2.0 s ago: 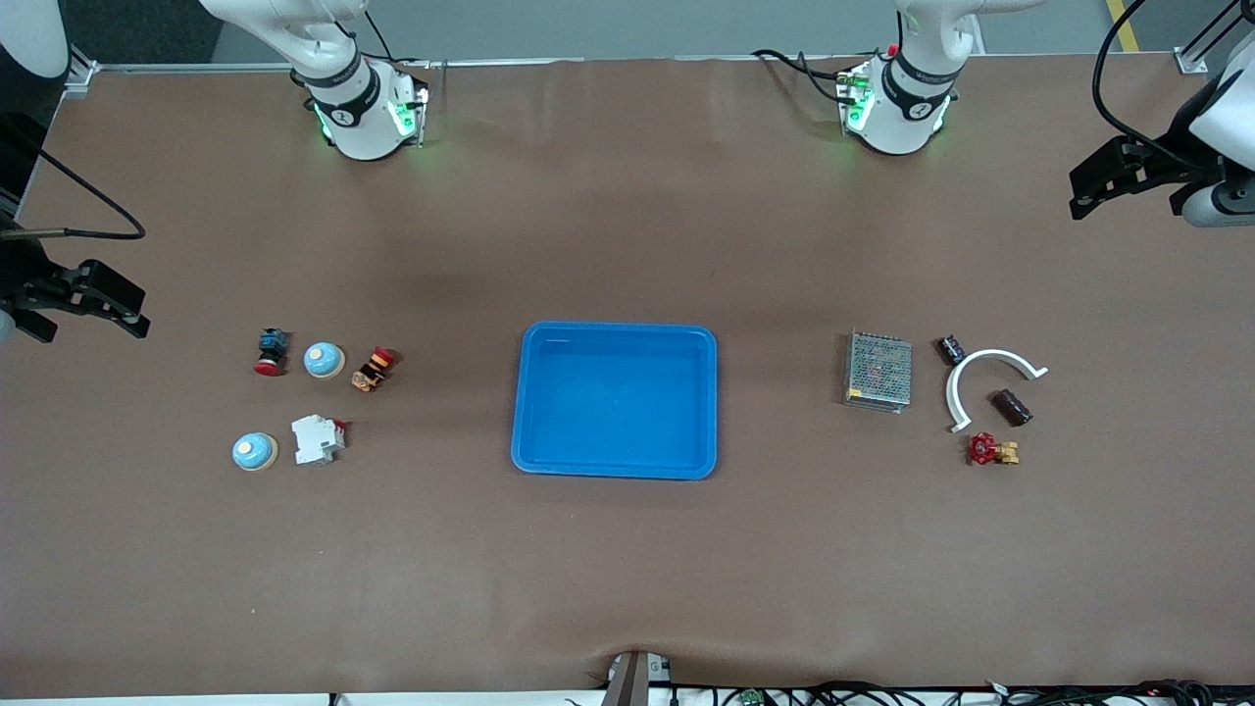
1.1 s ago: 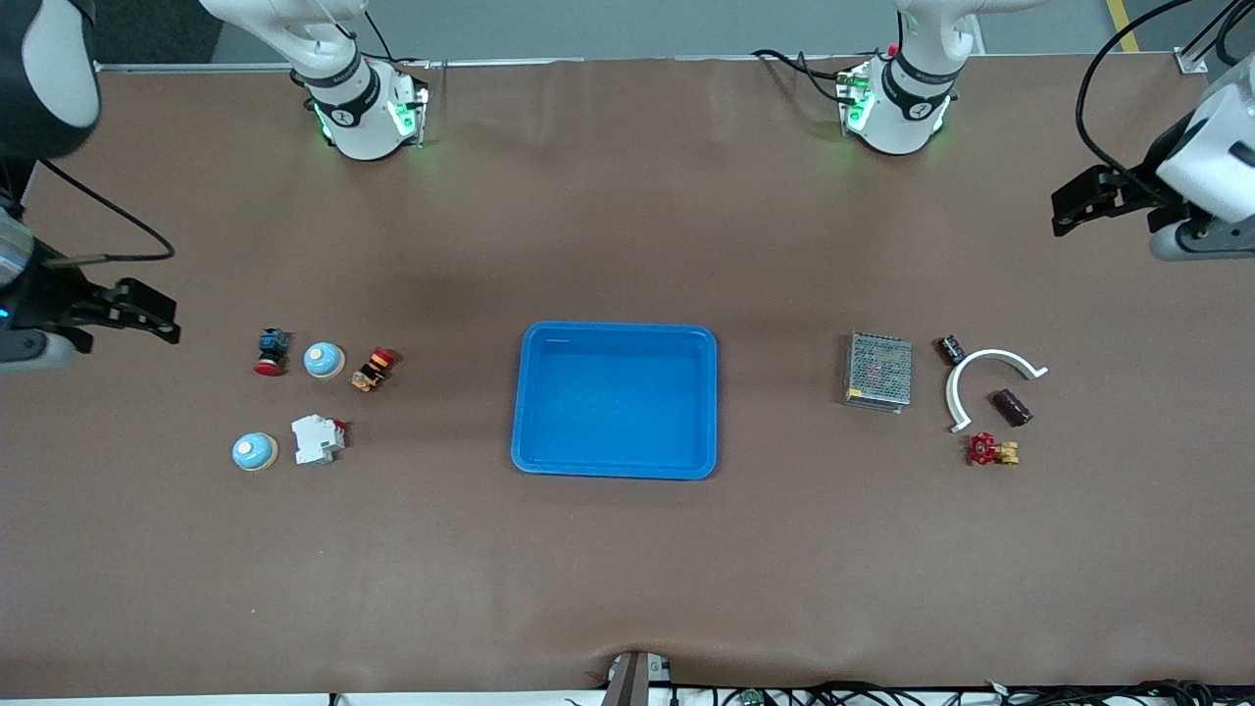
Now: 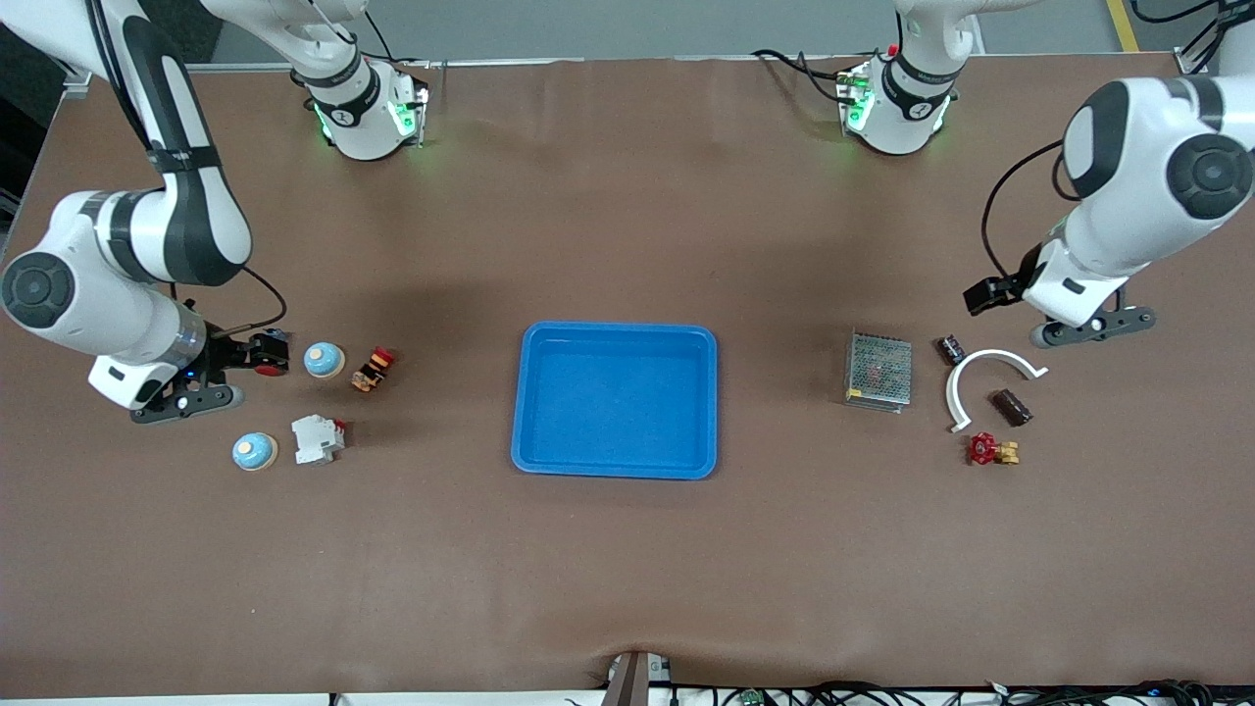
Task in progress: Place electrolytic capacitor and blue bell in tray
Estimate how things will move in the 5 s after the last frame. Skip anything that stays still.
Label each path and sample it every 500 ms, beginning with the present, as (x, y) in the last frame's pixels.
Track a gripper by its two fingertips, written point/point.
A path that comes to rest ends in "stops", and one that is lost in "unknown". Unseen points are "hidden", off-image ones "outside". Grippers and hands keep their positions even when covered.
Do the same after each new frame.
blue bell: (324, 359) (324, 359) (324, 359) (324, 359) (324, 359) (324, 359) (324, 359) (320, 361) (315, 363) (340, 358) (410, 342)
black electrolytic capacitor: (951, 349) (951, 349) (951, 349) (951, 349) (951, 349) (951, 350) (951, 351) (896, 356) (827, 363) (762, 370) (701, 379)
robot's left gripper: (973, 310)/(1033, 298) (954, 326)/(1000, 313) (939, 353)/(977, 341) (927, 358)/(962, 346) (927, 356)/(959, 345) (931, 354)/(947, 348) (937, 354)/(954, 348) (920, 366)/(939, 361) (839, 369)/(859, 364) (754, 376)/(772, 369) (690, 376)/(707, 366)
robot's right gripper: (225, 378)/(283, 365) (252, 367)/(306, 354) (260, 363)/(312, 350) (271, 361)/(322, 348) (283, 360)/(333, 347) (288, 366)/(336, 351) (294, 364)/(341, 349) (299, 364)/(342, 351) (306, 368)/(339, 357) (276, 364)/(312, 352) (356, 337)/(399, 336)

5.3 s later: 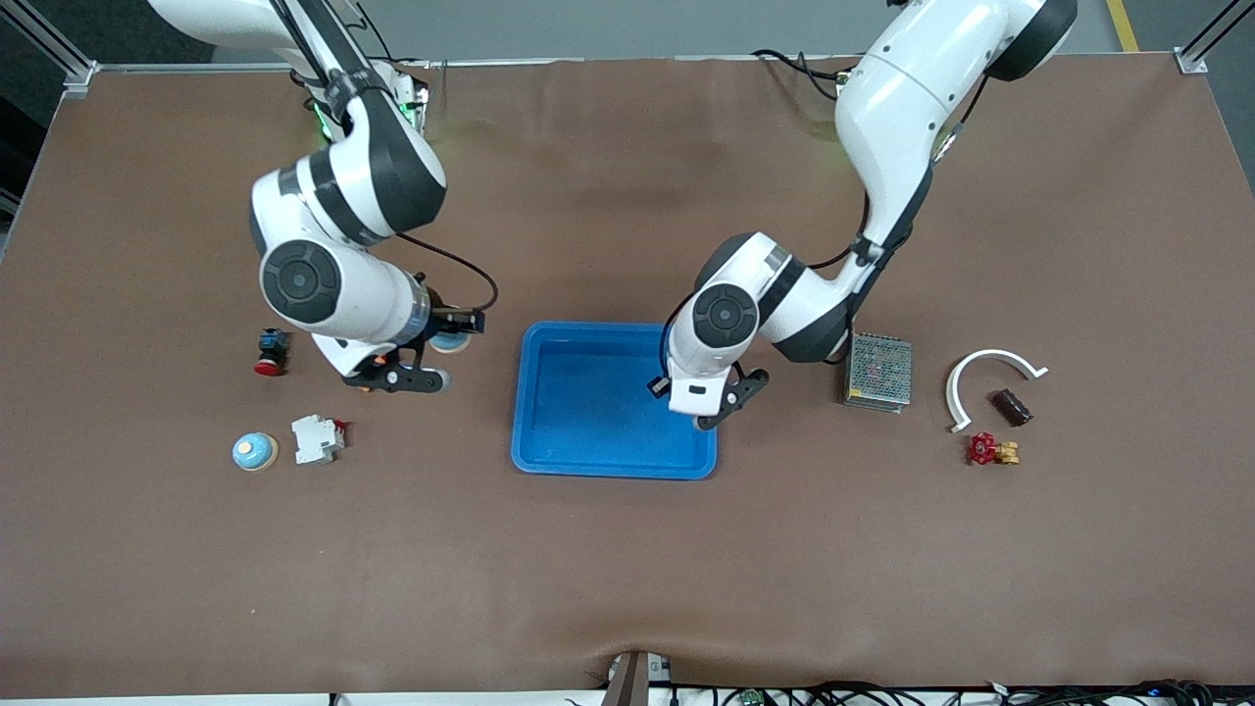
blue bell: (449, 333) (514, 345) (553, 359) (564, 369) (572, 372) stops
robot's left gripper: (670, 382)/(685, 370) (657, 378)/(669, 365) (652, 390)/(677, 362) (694, 423)/(728, 380) (793, 431)/(833, 388) (883, 432)/(929, 393) (961, 433)/(1008, 398) (1023, 431)/(1067, 399) (1020, 423)/(1060, 392) (1007, 420)/(1041, 394) (1004, 413)/(1022, 400)
robot's right gripper: (430, 322)/(470, 324) (503, 332)/(541, 337) (541, 351)/(576, 357) (553, 365)/(587, 371) (558, 366)/(592, 371) (561, 364)/(595, 367) (556, 362)/(599, 366) (530, 354)/(583, 356) (404, 388)/(463, 369) (251, 447)/(304, 404) (204, 478)/(246, 428)

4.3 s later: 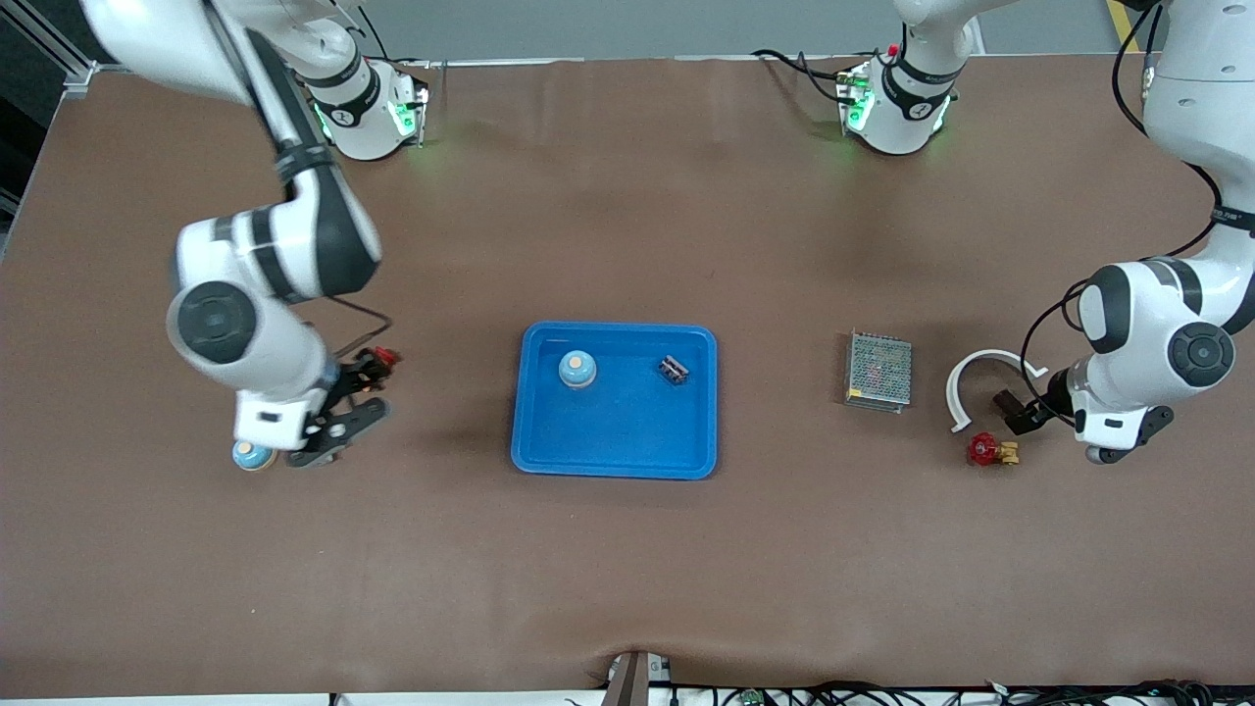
dark brown electrolytic capacitor: (1012, 406) (1012, 406) (1009, 411) (1003, 422) (942, 426) (828, 414) (738, 410) (687, 420) (671, 426) stops
robot's left gripper: (1012, 422)/(1051, 392) (1004, 418)/(1032, 396) (996, 416)/(1009, 407) (994, 430)/(1008, 421) (944, 436)/(958, 426) (815, 421)/(830, 408) (733, 413)/(747, 401) (682, 423)/(693, 410) (661, 435)/(668, 421) (661, 444)/(675, 417) (676, 460)/(701, 415)
robot's right gripper: (316, 422)/(372, 387) (204, 465)/(251, 417) (207, 482)/(246, 433) (216, 486)/(250, 437) (231, 472)/(260, 425) (239, 470)/(267, 423) (242, 470)/(271, 424) (245, 472)/(273, 426) stops

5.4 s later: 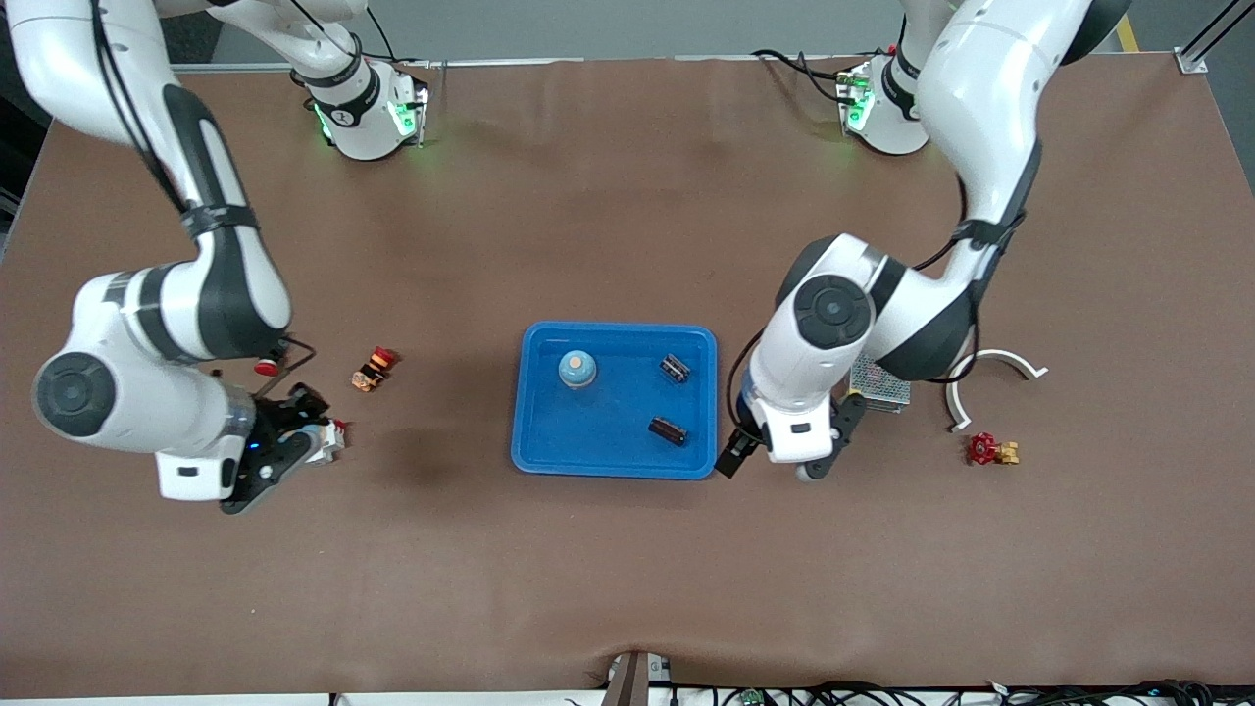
blue bell: (304, 439) (404, 413) (476, 402) (513, 409) (547, 415) (562, 414) stops
robot's left gripper: (729, 465)/(761, 418) (813, 460)/(858, 416) (923, 442)/(982, 407) (1013, 415)/(1083, 388) (1060, 356)/(1142, 336) (1055, 310)/(1141, 298) (1087, 248)/(1176, 239) (1083, 235)/(1173, 228) (1069, 227)/(1159, 222) stops
robot's right gripper: (292, 451)/(327, 421) (381, 420)/(422, 403) (462, 397)/(505, 391) (512, 406)/(553, 403) (528, 418)/(567, 415) (548, 416)/(585, 412) (548, 419)/(585, 415) (550, 420)/(586, 416) (553, 419)/(588, 415) (543, 419)/(594, 414) (522, 383)/(579, 376)

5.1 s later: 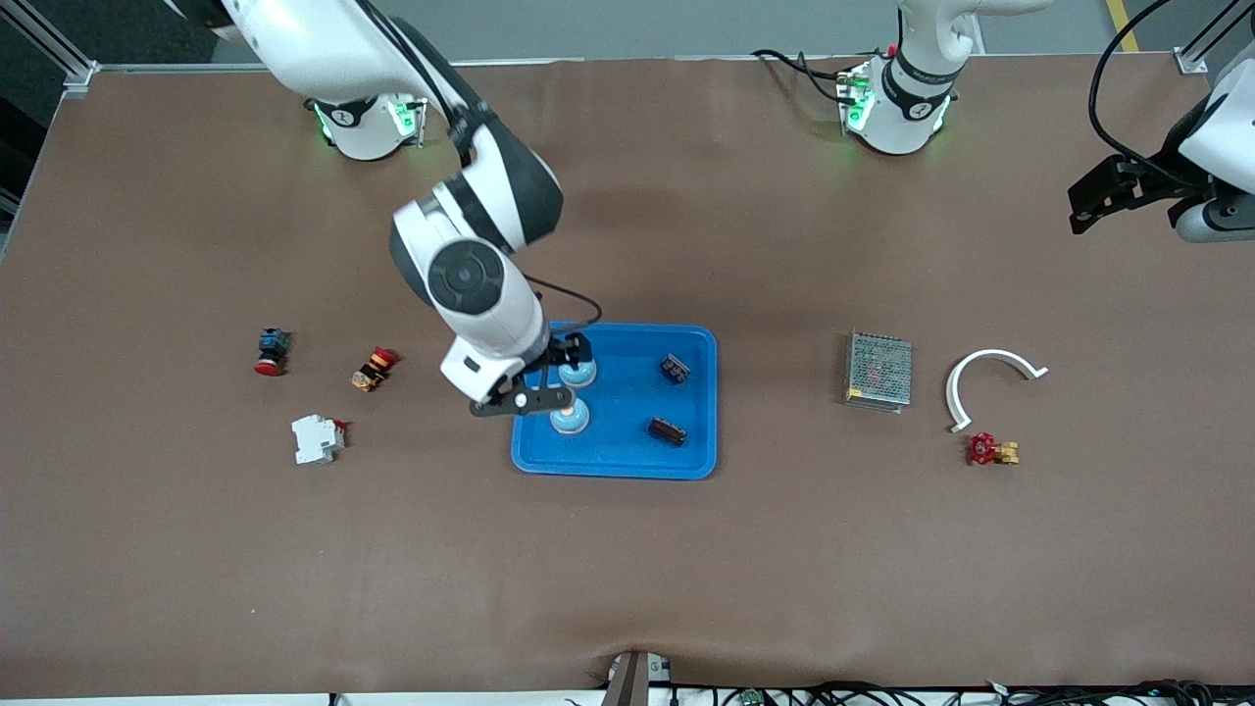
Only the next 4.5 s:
robot's right gripper: (516, 373)/(575, 366) (435, 296)/(503, 283) (272, 229)/(348, 222) (121, 223)/(199, 215) (75, 231)/(157, 224) (48, 275)/(132, 268) stops

